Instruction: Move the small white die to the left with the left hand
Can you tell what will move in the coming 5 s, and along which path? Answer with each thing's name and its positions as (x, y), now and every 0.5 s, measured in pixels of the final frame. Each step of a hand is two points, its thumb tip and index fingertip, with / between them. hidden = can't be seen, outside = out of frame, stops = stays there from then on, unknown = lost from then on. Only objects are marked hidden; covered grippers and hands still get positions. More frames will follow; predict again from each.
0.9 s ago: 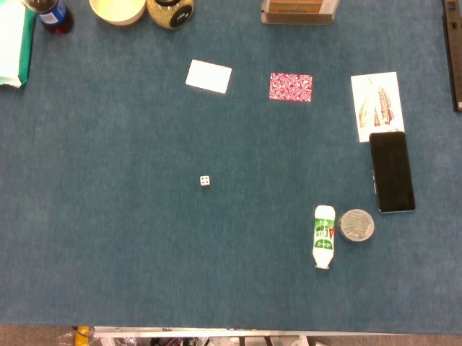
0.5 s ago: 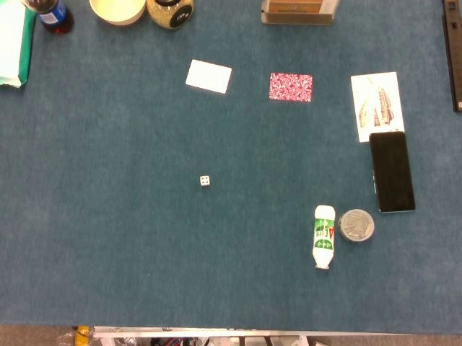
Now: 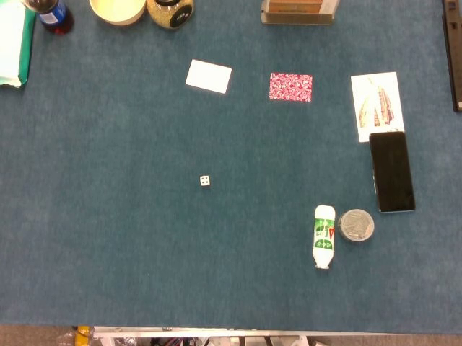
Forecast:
left robot hand: outside outside outside (84, 216)/(89, 176) (120, 199)/(127, 169) (149, 187)/(157, 163) (164, 182)/(172, 159) (172, 185)/(178, 163) (188, 189)/(194, 167) (197, 192)/(203, 170) (202, 193)/(208, 172)

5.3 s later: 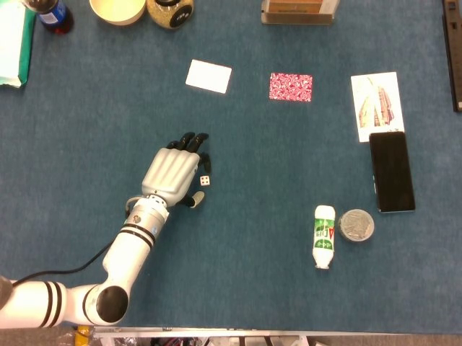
small white die: (205, 181) (205, 181) (205, 181) (205, 181) (203, 180) (199, 176) (148, 164) (112, 173) (120, 165) (131, 145) (124, 146)
left robot hand: (203, 192)/(209, 172) (201, 191)/(206, 174) (205, 188)/(206, 175) (205, 187)/(205, 176) (203, 185)/(202, 175) (198, 182)/(198, 171) (147, 170)/(147, 158) (112, 180)/(108, 167) (90, 179)/(85, 158) (60, 177)/(56, 146) (33, 185)/(29, 163)

